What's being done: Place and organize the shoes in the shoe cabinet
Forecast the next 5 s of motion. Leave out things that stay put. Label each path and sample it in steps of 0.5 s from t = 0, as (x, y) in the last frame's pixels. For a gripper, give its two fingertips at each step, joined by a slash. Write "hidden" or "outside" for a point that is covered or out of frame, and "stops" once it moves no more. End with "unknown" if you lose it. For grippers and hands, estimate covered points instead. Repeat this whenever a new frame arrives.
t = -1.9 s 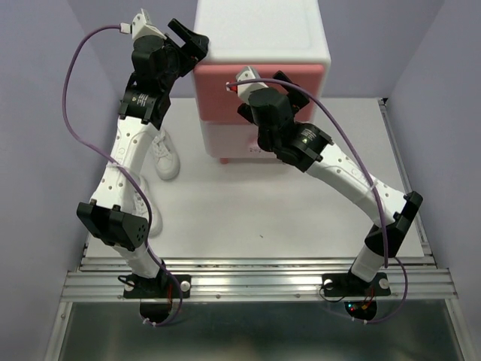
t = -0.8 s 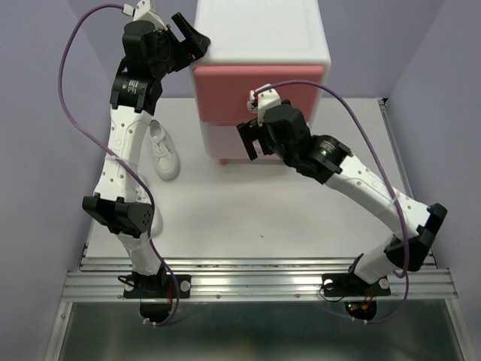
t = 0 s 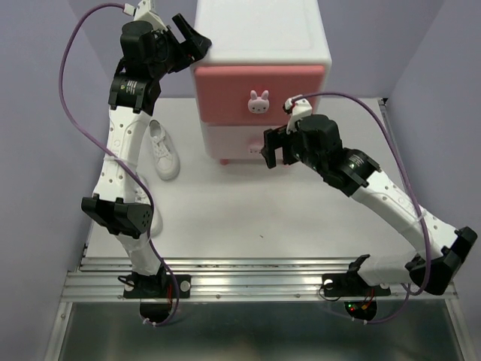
light pink drawer: (256, 141) (256, 141) (256, 141) (256, 149) (256, 169) (256, 180) stops
robot's left gripper: (189, 54)/(210, 43) (189, 53)/(210, 43) (188, 53)/(210, 44) (188, 54)/(210, 44) (186, 55)/(208, 44) (183, 57)/(206, 46) (172, 52)/(193, 38) (133, 71)/(155, 52) (121, 148)/(141, 128) (121, 197)/(137, 175) (134, 210)/(150, 191)
robot's right gripper: (261, 150)/(288, 139) (251, 163)/(277, 157) (245, 140)/(272, 142) (248, 149)/(264, 150) (245, 218)/(262, 218) (241, 242)/(270, 243) (274, 217)/(299, 220) (300, 199)/(326, 203) (277, 167)/(311, 168) (309, 136)/(342, 143) (328, 142)/(357, 152)

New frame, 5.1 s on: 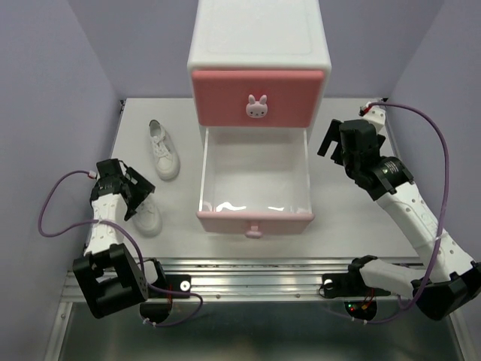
white sneaker: (144, 204) (143, 204) (137, 187) (163, 139) (209, 153) (235, 168) (238, 174) (233, 179) (230, 182) stops
robot's left gripper: (135, 210)/(151, 191) (138, 204)/(141, 200) (133, 184)/(133, 183) (165, 142)/(166, 142) (218, 164)/(219, 163) (231, 173)/(232, 172) (239, 181)/(240, 180) (232, 183)/(233, 182) (230, 185)/(232, 185) (228, 185)/(230, 184) (225, 176)/(242, 170)
robot's right gripper: (326, 143)/(355, 153) (324, 146)/(352, 156) (327, 145)/(354, 156) (329, 145)/(357, 156) (331, 144)/(359, 156) (334, 146)/(363, 157) (334, 146)/(362, 157) (333, 148)/(362, 159) (336, 148)/(364, 160) (338, 149)/(367, 160) (341, 148)/(370, 160)

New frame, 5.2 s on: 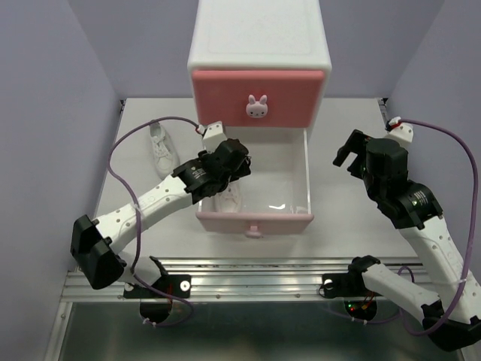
white sneaker: (164, 150) (164, 150) (164, 150) (163, 150) (159, 147) (154, 138) (167, 128) (225, 156) (253, 171) (262, 176) (269, 181)
robot's left gripper: (225, 170)/(244, 164) (188, 157)/(214, 145) (136, 157)/(159, 143) (141, 141)/(162, 134) (156, 146)/(161, 145) (139, 127)/(140, 126) (169, 129)/(170, 128) (218, 153)/(219, 151) (244, 169)/(245, 167) (257, 176)/(259, 175) (264, 179)/(266, 178)

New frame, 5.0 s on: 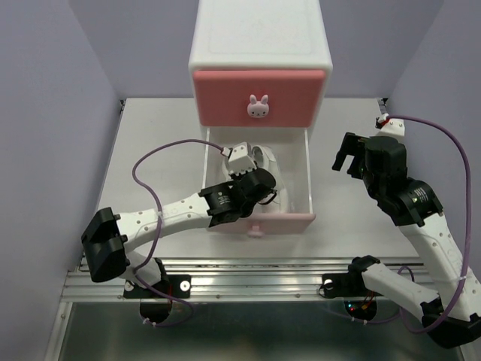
white sneaker: (269, 180) (264, 182) (260, 182) stops
robot's left gripper: (264, 179)/(266, 178) (260, 179)/(262, 178) (256, 177)/(258, 177) (257, 181)/(259, 181) (256, 181)/(259, 181) (248, 180)/(268, 179) (249, 165)/(275, 164) (242, 163)/(270, 163) (254, 184)/(284, 188) (264, 247)/(294, 256) (234, 265)/(263, 265)
robot's right gripper: (339, 153)/(371, 159) (339, 154)/(370, 161) (339, 155)/(370, 162) (340, 155)/(371, 162) (341, 155)/(372, 162) (341, 154)/(372, 162) (341, 150)/(372, 158) (333, 109)/(366, 111) (294, 43)/(326, 37) (271, 53)/(299, 44) (272, 57)/(300, 47)

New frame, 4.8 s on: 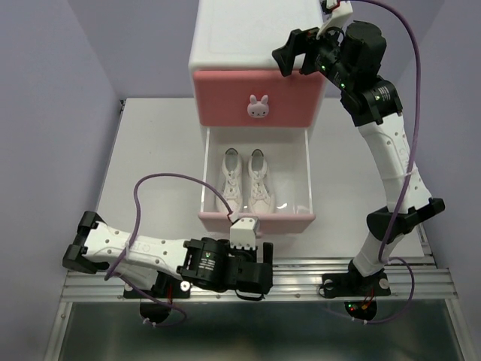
light pink drawer: (257, 180) (257, 180) (257, 180) (257, 180) (257, 179) (259, 174) (259, 159) (259, 145) (259, 141) stops
white sneaker: (230, 183) (230, 183) (230, 183) (230, 183) (230, 180) (232, 170) (233, 149) (234, 129) hidden hidden hidden
white sneaker: (259, 183) (259, 183) (259, 183) (259, 183) (260, 181) (261, 172) (261, 149) (262, 129) hidden hidden hidden
robot's left gripper: (242, 269)/(272, 274) (238, 254)/(266, 254) (238, 242)/(267, 243) (241, 227)/(266, 228) (247, 225)/(266, 227) (247, 213)/(266, 215) (250, 189)/(268, 189) (249, 148)/(265, 145) (250, 142)/(266, 138) (214, 130)/(241, 121) (160, 131)/(188, 117)
robot's right gripper: (271, 55)/(299, 45) (272, 58)/(300, 47) (276, 62)/(304, 50) (276, 63)/(305, 51) (276, 63)/(305, 51) (278, 63)/(307, 52) (278, 62)/(307, 52) (276, 62)/(305, 51) (276, 63)/(304, 52) (278, 50)/(307, 44) (335, 33)/(364, 45)

